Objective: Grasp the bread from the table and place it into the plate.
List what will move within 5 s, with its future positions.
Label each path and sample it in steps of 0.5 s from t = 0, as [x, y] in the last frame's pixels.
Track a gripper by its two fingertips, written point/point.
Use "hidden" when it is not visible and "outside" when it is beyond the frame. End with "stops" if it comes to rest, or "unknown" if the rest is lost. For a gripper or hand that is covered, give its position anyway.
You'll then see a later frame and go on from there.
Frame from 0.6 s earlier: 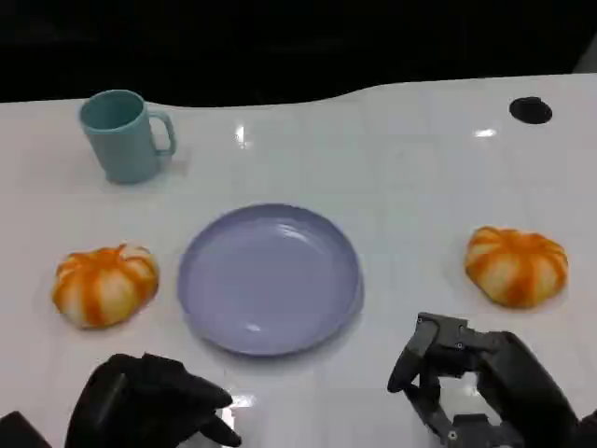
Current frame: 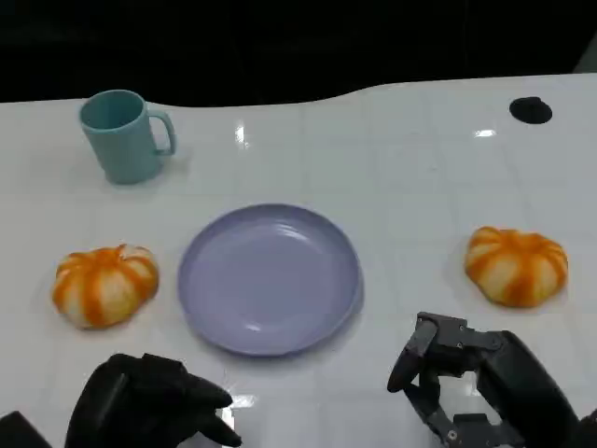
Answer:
orange-striped bread roll: [516, 267] [516, 267] [516, 267] [516, 267] [516, 267] [516, 267] [516, 267] [517, 266] [519, 263] [513, 263] [502, 251]
right gripper: [404, 385]/[390, 389] [406, 370]/[383, 351] [409, 354]/[377, 312] [433, 338]/[391, 268] [478, 332]/[427, 235] [513, 318]/[465, 224] [512, 320]/[473, 234] [498, 317]/[465, 237] [495, 307]/[471, 236] [485, 303]/[463, 252] [470, 292]/[454, 249]

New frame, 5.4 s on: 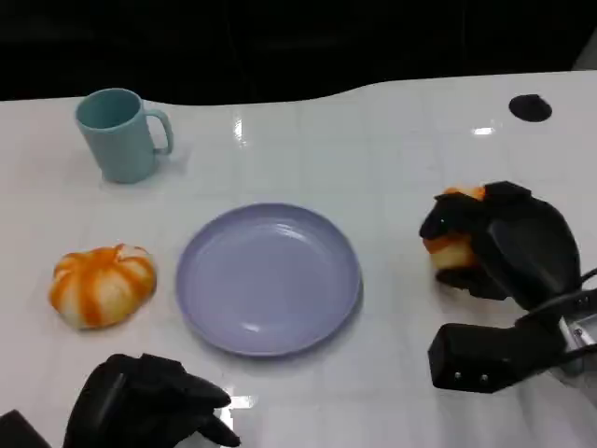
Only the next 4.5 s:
orange-striped bread roll: [468, 231] [399, 230] [344, 245] [308, 268] [279, 287] stops
right gripper: [437, 276]/[422, 234] [375, 277]/[353, 239] [326, 289]/[300, 245] [300, 308]/[265, 244] [285, 324]/[244, 247] [313, 332]/[277, 267] [342, 339]/[311, 286] [377, 356]/[357, 330] [398, 377]/[388, 371] [402, 386]/[393, 381]

